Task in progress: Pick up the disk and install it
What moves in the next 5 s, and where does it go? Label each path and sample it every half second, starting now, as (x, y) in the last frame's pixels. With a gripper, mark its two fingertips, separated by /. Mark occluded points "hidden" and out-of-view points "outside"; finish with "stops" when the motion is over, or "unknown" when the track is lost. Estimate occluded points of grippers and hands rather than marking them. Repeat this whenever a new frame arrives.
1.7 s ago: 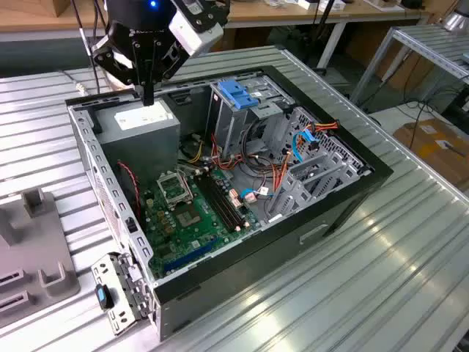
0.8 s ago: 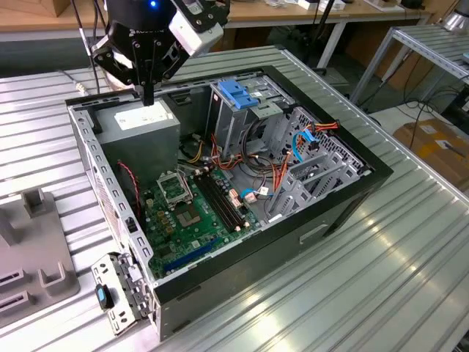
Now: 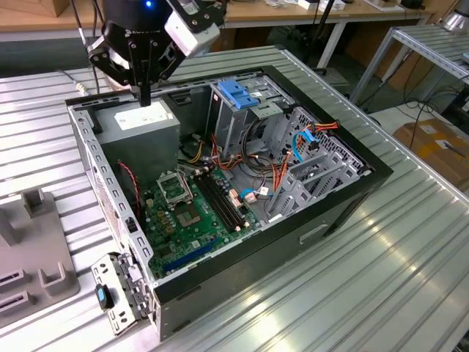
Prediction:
black robot gripper: (143, 106)/(148, 105) (136, 107)/(141, 106) (128, 109)/(133, 108) (119, 111)/(124, 110) (110, 113)/(115, 112) (99, 115)/(105, 114) (93, 116)/(99, 116) (89, 117)/(95, 116) (85, 118)/(91, 117) (81, 119)/(87, 118) (74, 121)/(80, 120)

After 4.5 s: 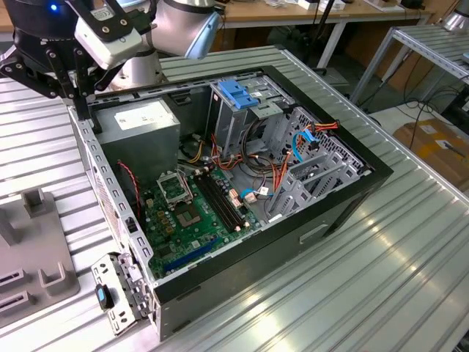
black robot gripper: (81, 119)/(87, 118) (74, 121)/(80, 120) (67, 122)/(73, 121) (60, 124)/(66, 123) (51, 126)/(57, 125) (43, 128)/(49, 127) (42, 128)/(48, 127) (40, 129)/(46, 127) (37, 130)/(43, 128) (26, 132)/(32, 130) (15, 134)/(21, 133)

